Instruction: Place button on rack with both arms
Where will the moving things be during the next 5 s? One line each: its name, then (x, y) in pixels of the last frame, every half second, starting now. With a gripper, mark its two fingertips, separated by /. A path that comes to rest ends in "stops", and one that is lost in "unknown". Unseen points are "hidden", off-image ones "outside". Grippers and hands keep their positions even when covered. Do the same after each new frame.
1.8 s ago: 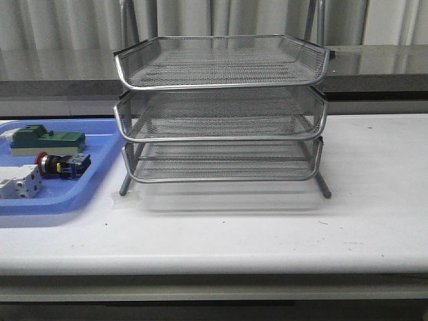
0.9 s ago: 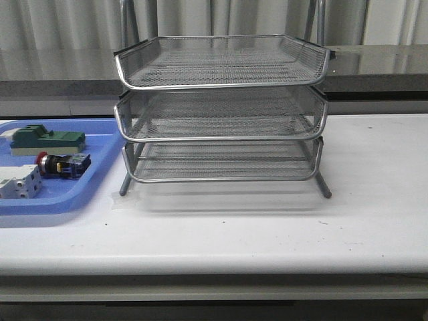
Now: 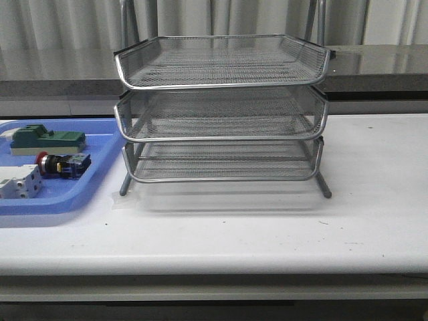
silver mesh rack tray: (221, 114) (221, 114) (221, 114) (221, 114) (221, 112) (221, 112) (221, 123) (221, 134) (220, 139) stops
robot's right gripper: outside outside (386, 92)/(407, 115) (323, 105)/(338, 125) (300, 119)/(314, 137) (301, 130)/(307, 138) (311, 157)/(318, 166) (334, 173)/(342, 184) (322, 201)/(355, 234) outside outside

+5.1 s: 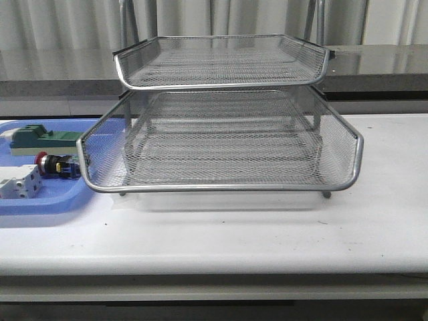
robot's left gripper: outside outside outside outside outside outside outside outside outside/(17, 75) (44, 122)/(60, 143) (51, 146)/(60, 169)

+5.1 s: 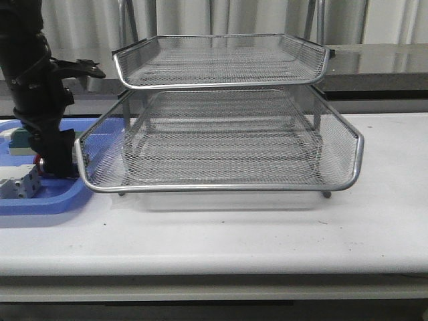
red push button switch: (62, 165) (61, 165) (58, 158) (54, 118) (39, 54) (61, 30) (144, 52) (196, 113) (221, 160) stops
robot's left gripper: (54, 153)/(62, 176) (60, 161)/(67, 185) (63, 165)/(66, 176) (63, 113)/(68, 122) (37, 37)/(45, 45) (44, 1)/(50, 9) (177, 58)/(183, 68) (222, 117)/(231, 131) (223, 111)/(236, 132) (190, 30)/(207, 41) outside

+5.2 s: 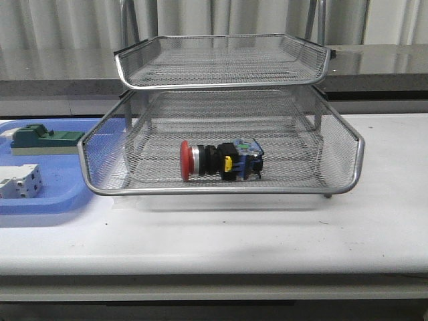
red push button switch: (221, 160) (221, 160) (221, 160) (221, 160) (221, 160) (221, 160) (221, 160) (221, 160) (222, 142) (222, 120) (222, 121)
silver mesh rack tray: (221, 141) (221, 141) (221, 141) (221, 141) (221, 141) (221, 141) (221, 141) (221, 141) (221, 130) (221, 115) (221, 116)
robot's right gripper: outside outside outside outside outside outside (302, 199)/(302, 199) (231, 272)/(231, 272) (211, 223)/(211, 223) (237, 167)/(237, 167) (233, 130)/(233, 130)

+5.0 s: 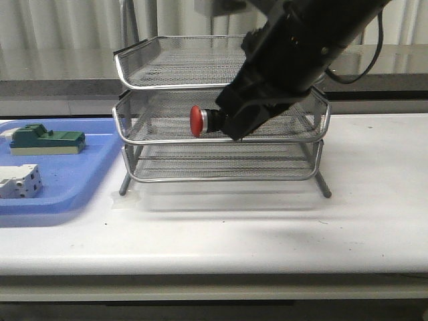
robot's right gripper: (233, 130)/(233, 130) (385, 28)/(385, 28) outside outside outside outside outside outside stops

